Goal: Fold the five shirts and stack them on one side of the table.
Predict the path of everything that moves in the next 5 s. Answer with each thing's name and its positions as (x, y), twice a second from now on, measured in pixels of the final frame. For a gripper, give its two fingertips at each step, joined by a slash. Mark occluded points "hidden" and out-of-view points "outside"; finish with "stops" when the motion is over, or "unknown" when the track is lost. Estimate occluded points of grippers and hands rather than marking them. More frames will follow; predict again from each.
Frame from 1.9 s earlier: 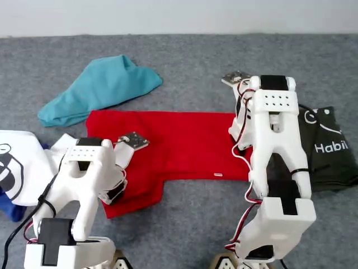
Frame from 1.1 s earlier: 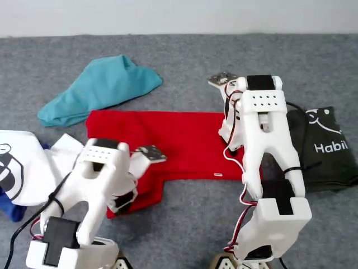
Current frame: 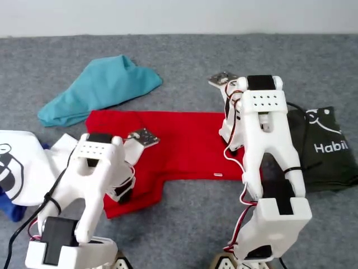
left gripper: (123, 202)/(113, 186) (123, 202)/(113, 186) (123, 201)/(114, 188) (120, 201)/(112, 188) (118, 203)/(111, 188) (124, 206)/(118, 191) (124, 207)/(117, 191) (117, 200)/(108, 183) (115, 182)/(104, 170) (115, 191)/(104, 177) (115, 191)/(104, 177)
right gripper: (233, 155)/(237, 145) (233, 155)/(237, 145) (233, 155)/(237, 145) (233, 155)/(237, 145) (233, 155)/(237, 145) (233, 155)/(237, 145) (233, 155)/(237, 145) (235, 152)/(238, 142) (239, 141)/(242, 132) (234, 145)/(237, 136) (233, 153)/(237, 144)

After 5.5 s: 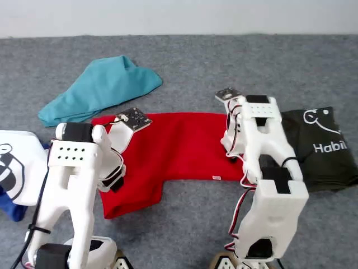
left gripper: (115, 191)/(104, 177) (115, 198)/(104, 182) (115, 205)/(104, 188) (115, 211)/(105, 195) (115, 216)/(106, 202) (111, 215)/(107, 208) (109, 186)/(104, 181) (111, 166)/(106, 162) (115, 160)/(109, 154) (114, 155)/(107, 147) (110, 151)/(101, 141)
right gripper: (232, 161)/(237, 151) (240, 154)/(244, 145) (248, 147)/(251, 138) (251, 147)/(254, 138) (252, 148)/(255, 139) (250, 149)/(253, 140) (238, 149)/(241, 140) (238, 151)/(241, 142) (227, 154)/(230, 145) (216, 161)/(219, 152) (210, 163)/(213, 154)

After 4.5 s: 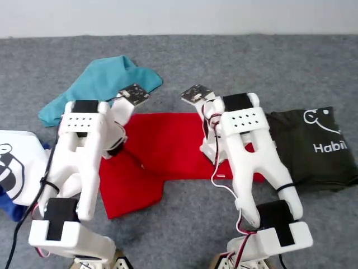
left gripper: (114, 155)/(107, 147) (110, 151)/(101, 141) (98, 124)/(93, 117) (89, 127)/(84, 119) (95, 157)/(87, 147) (94, 203)/(79, 181) (101, 208)/(87, 183) (111, 212)/(98, 186) (114, 216)/(101, 192) (114, 219)/(104, 199) (111, 209)/(107, 203)
right gripper: (216, 161)/(219, 152) (210, 163)/(213, 154) (196, 168)/(200, 159) (158, 176)/(163, 168) (156, 180)/(161, 172) (160, 176)/(165, 168) (171, 174)/(176, 166) (224, 147)/(227, 138) stops

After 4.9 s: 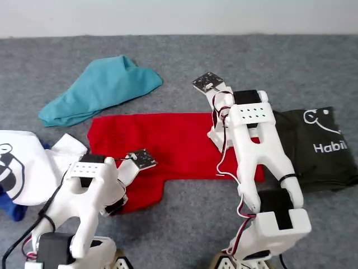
red shirt: (169, 154) (172, 150) (174, 147) stops
left gripper: (111, 215)/(107, 208) (111, 188)/(106, 183) (110, 175)/(106, 170) (109, 165)/(105, 160) (115, 155)/(110, 149) (128, 147)/(121, 139) (128, 142)/(122, 127) (103, 138)/(96, 120) (61, 137)/(54, 125) (53, 138)/(46, 126) (53, 138)/(46, 126)
right gripper: (225, 148)/(228, 139) (225, 149)/(228, 140) (225, 151)/(228, 142) (224, 156)/(228, 147) (223, 162)/(227, 153) (222, 164)/(226, 155) (218, 165)/(222, 155) (194, 166)/(199, 158) (152, 166)/(157, 158) (148, 158)/(153, 150) (149, 157)/(154, 149)

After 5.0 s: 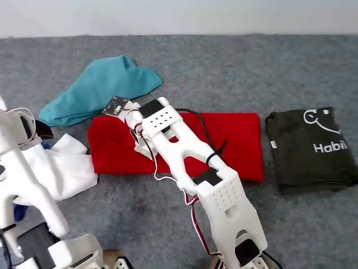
red shirt: (176, 146) (176, 146) (176, 146) (176, 146) (176, 146) (175, 146) (175, 146) (174, 146) (172, 145) (166, 145) (156, 144)
left gripper: (53, 138)/(46, 126) (54, 139)/(46, 127) (78, 141)/(70, 129) (80, 141)/(72, 129) (81, 141)/(73, 129) (82, 143)/(74, 131) (83, 145)/(75, 132) (83, 145)/(75, 132) (83, 145)/(75, 133) (84, 146)/(76, 134) (79, 148)/(71, 135)
right gripper: (149, 157)/(154, 149) (158, 142)/(163, 134) (228, 139)/(231, 127) (242, 148)/(246, 136) (249, 153)/(254, 143) (245, 153)/(249, 144) (244, 151)/(247, 145) (241, 151)/(244, 146) (232, 149)/(235, 144) (214, 143)/(217, 139) (184, 139)/(187, 134)

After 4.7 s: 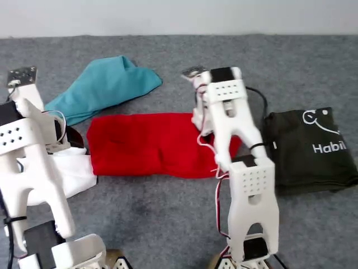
red shirt: (164, 145) (151, 143) (139, 141) (130, 140) (129, 140) stops
left gripper: (84, 147)/(76, 134) (76, 148)/(68, 136) (67, 150)/(60, 138) (62, 151)/(55, 138) (62, 151)/(55, 138) (62, 151)/(55, 138) (62, 151)/(55, 138) (62, 151)/(55, 138) (60, 150)/(53, 138) (49, 149)/(43, 137) (28, 151)/(21, 140)
right gripper: (207, 141)/(210, 136) (169, 138)/(172, 133) (132, 135)/(134, 131) (107, 134)/(110, 130) (100, 138)/(105, 132) (116, 118)/(122, 110) (108, 133)/(113, 125) (99, 147)/(104, 140) (93, 158)/(98, 151) (98, 154)/(104, 147) (113, 151)/(118, 145)

